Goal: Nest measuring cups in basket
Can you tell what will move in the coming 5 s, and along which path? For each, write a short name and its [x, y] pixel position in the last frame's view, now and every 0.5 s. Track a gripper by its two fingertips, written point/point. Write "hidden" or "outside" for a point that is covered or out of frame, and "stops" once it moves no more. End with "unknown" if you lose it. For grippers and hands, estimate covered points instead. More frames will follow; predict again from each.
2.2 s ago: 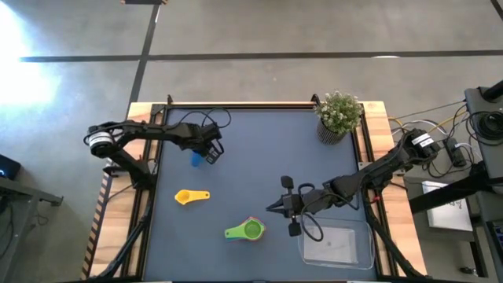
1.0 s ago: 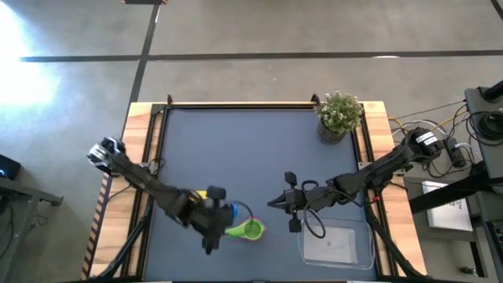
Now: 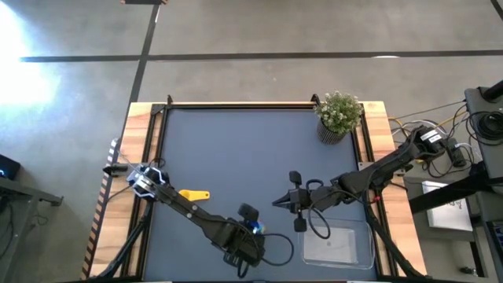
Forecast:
yellow measuring cup: [191, 197] [191, 197] [191, 197] [191, 197] [191, 197] [201, 194] [217, 191] [225, 189] [226, 188] stops
robot's left gripper: [249, 233]/[248, 235] [244, 224]/[241, 234] [217, 195]/[217, 206] [193, 188]/[196, 199] [192, 187]/[195, 200] [204, 189]/[204, 197] [220, 186]/[221, 194] [233, 183]/[233, 191] [234, 182]/[233, 190] stops
robot's right gripper: [272, 204]/[272, 204] [273, 204]/[273, 204] [273, 204]/[273, 204] [272, 203]/[272, 203] [272, 203]/[272, 203] [272, 203]/[272, 203] [272, 203]/[272, 203] [260, 194]/[260, 192] [252, 190]/[254, 182] [244, 183]/[246, 177] [236, 185]/[238, 180]

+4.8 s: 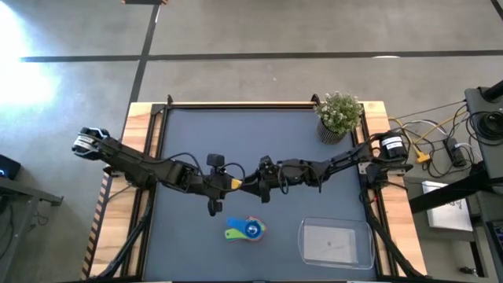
yellow measuring cup: [226, 185] [226, 185] [228, 186] [238, 187] [246, 188] hidden [246, 188] [248, 187] stops
robot's left gripper: [234, 178]/[233, 186] [233, 179]/[233, 185] [233, 182]/[233, 184] [232, 184]/[232, 186] [238, 186]/[237, 187] [237, 185]/[236, 186] [234, 187]/[233, 188] [240, 199]/[239, 200] [253, 196]/[252, 197] [255, 183]/[253, 185] [261, 181]/[253, 188]
robot's right gripper: [238, 185]/[239, 180] [236, 183]/[237, 180] [237, 181]/[237, 181] [246, 179]/[246, 179] [270, 178]/[270, 178] [274, 179]/[274, 179] [274, 179]/[274, 179] [274, 179]/[274, 179] [278, 182]/[278, 182] [288, 184]/[288, 184] [288, 183]/[288, 183]

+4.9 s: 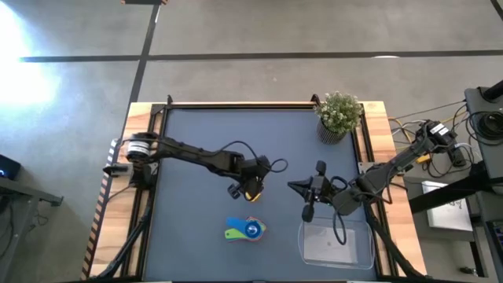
yellow measuring cup: [251, 188] [249, 188] [247, 187] [244, 190] [244, 228] stops
robot's left gripper: [261, 181]/[254, 187] [258, 186]/[253, 190] [251, 183]/[251, 183] [250, 186]/[250, 186] [250, 221]/[250, 221] [250, 219]/[250, 219] [249, 221]/[249, 221] [249, 219]/[249, 224] [241, 201]/[240, 209] [234, 197]/[235, 202] [234, 198]/[234, 202]
robot's right gripper: [288, 183]/[288, 183] [288, 183]/[288, 183] [289, 182]/[289, 182] [289, 182]/[289, 182] [289, 184]/[289, 184] [289, 184]/[289, 183] [289, 184]/[289, 184] [289, 184]/[289, 184] [290, 187]/[290, 187] [285, 194]/[285, 194] [256, 234]/[256, 234]

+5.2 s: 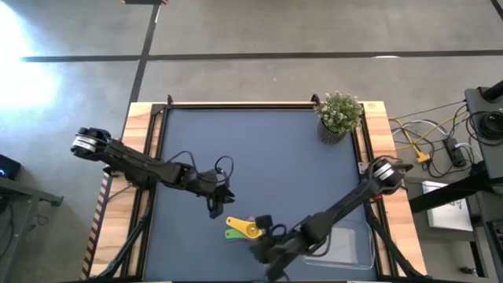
blue measuring cup: [245, 227] [244, 226] [245, 219] hidden [246, 207] stops
yellow measuring cup: [246, 228] [243, 224] [245, 217] [245, 207] [246, 204] [247, 204] [246, 204] [245, 203] [246, 203] stops
green-topped stack of measuring cups: [247, 230] [245, 227] [248, 221] [244, 211] stops
robot's left gripper: [234, 197]/[234, 200] [239, 203]/[239, 207] [238, 212]/[238, 216] [237, 215]/[237, 218] [238, 213]/[238, 217] [233, 199]/[234, 203] [225, 181]/[226, 185] [219, 174]/[219, 178] [219, 176]/[220, 180] [220, 179]/[220, 183] [224, 194]/[223, 199]
robot's right gripper: [249, 249]/[249, 249] [252, 243]/[252, 243] [256, 225]/[256, 225] [254, 200]/[254, 200] [257, 194]/[257, 194] [259, 210]/[260, 204] [249, 213]/[257, 197] [245, 211]/[255, 195] [243, 218]/[252, 201] [248, 213]/[257, 196] [250, 211]/[258, 193]

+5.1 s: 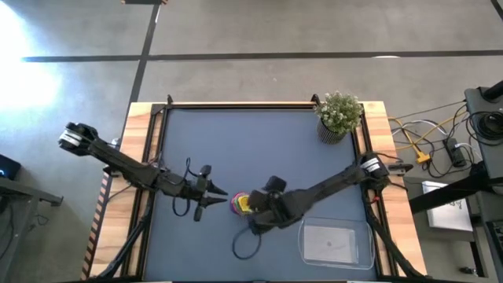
yellow measuring cup: [249, 205] [251, 206] [247, 205] [243, 203] [241, 202] [241, 202] [240, 201] [240, 201] [240, 201] [240, 199] [257, 204]
green-topped stack of measuring cups: [244, 208] [246, 208] [244, 208] [242, 207] [240, 206] [240, 206] [240, 206] [240, 206] [240, 206] [240, 205] [255, 210]
robot's left gripper: [227, 195]/[227, 199] [242, 201]/[242, 206] [243, 198]/[242, 202] [240, 197]/[239, 201] [238, 194]/[238, 198] [239, 192]/[239, 196] [239, 192]/[238, 196] [239, 192]/[238, 196] [239, 192]/[238, 196] [239, 192]/[238, 196] [234, 188]/[234, 192]
robot's right gripper: [252, 209]/[260, 191] [257, 209]/[267, 191] [248, 234]/[254, 213] [242, 216]/[249, 198] [245, 214]/[251, 196] [244, 213]/[250, 196] [247, 213]/[253, 195] [249, 212]/[254, 195] [250, 208]/[253, 198] [253, 205]/[254, 200] [255, 205]/[257, 199]

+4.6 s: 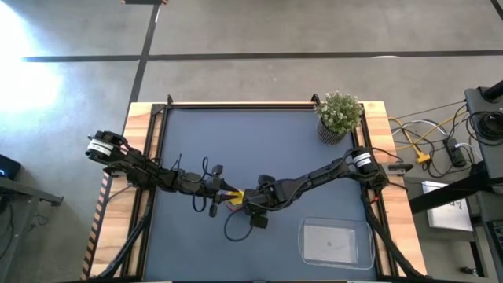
blue measuring cup: [240, 202] [260, 208] [280, 215] [301, 222] [320, 230] [327, 234] [329, 238] [330, 240] stops
yellow measuring cup: [240, 199] [261, 206] [281, 212] [302, 220] [320, 227] [328, 232] [329, 236] [331, 239] stops
green-topped stack of measuring cups: [240, 204] [259, 211] [277, 217] [297, 224] [316, 231] [324, 236] [326, 240] stops
robot's left gripper: [239, 192]/[238, 196] [230, 186]/[230, 190] [221, 182]/[221, 186] [223, 183]/[222, 187] [223, 183]/[222, 187] [223, 183]/[222, 187] [224, 182]/[223, 186] [225, 183]/[225, 187] [225, 182]/[225, 186] [224, 179]/[223, 183] [220, 178]/[219, 183]
robot's right gripper: [253, 206]/[254, 200] [258, 207]/[259, 201] [281, 218]/[282, 211] [316, 231]/[317, 223] [336, 244]/[337, 237] [343, 251]/[345, 245] [345, 252]/[346, 245] [345, 260]/[347, 249] [330, 248]/[331, 238] [299, 192]/[299, 192] [302, 183]/[302, 183]

